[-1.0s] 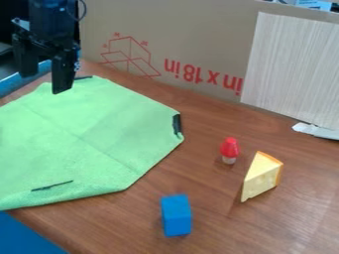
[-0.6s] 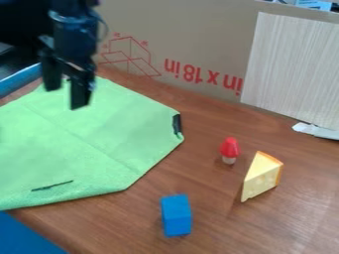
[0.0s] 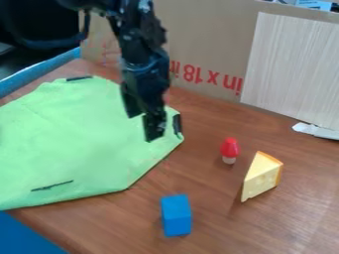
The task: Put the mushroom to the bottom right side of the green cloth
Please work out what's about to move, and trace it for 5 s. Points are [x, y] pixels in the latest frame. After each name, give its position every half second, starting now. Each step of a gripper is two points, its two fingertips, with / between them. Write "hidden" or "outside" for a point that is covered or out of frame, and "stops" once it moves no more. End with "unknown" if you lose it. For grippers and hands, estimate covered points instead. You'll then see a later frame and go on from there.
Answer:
red and white toy mushroom: [229, 151] [229, 151] [229, 151] [229, 151] [229, 151] [229, 151] [229, 151] [212, 139] [174, 122] [135, 123] [105, 140]
black robot gripper: [135, 115]/[154, 138] [177, 106]/[200, 126] [205, 121]/[227, 140] [220, 130]/[242, 152] [221, 133]/[242, 156] [218, 138]/[238, 159] [220, 144]/[234, 158] [204, 133]/[218, 145] [165, 116]/[179, 126] [125, 120]/[139, 128] [95, 136]/[109, 145]

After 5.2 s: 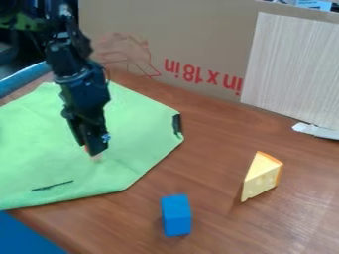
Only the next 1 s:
red and white toy mushroom: [94, 148] [79, 151] [74, 159]
black robot gripper: [84, 144]/[97, 153] [69, 147]/[82, 157] [63, 154]/[76, 164]

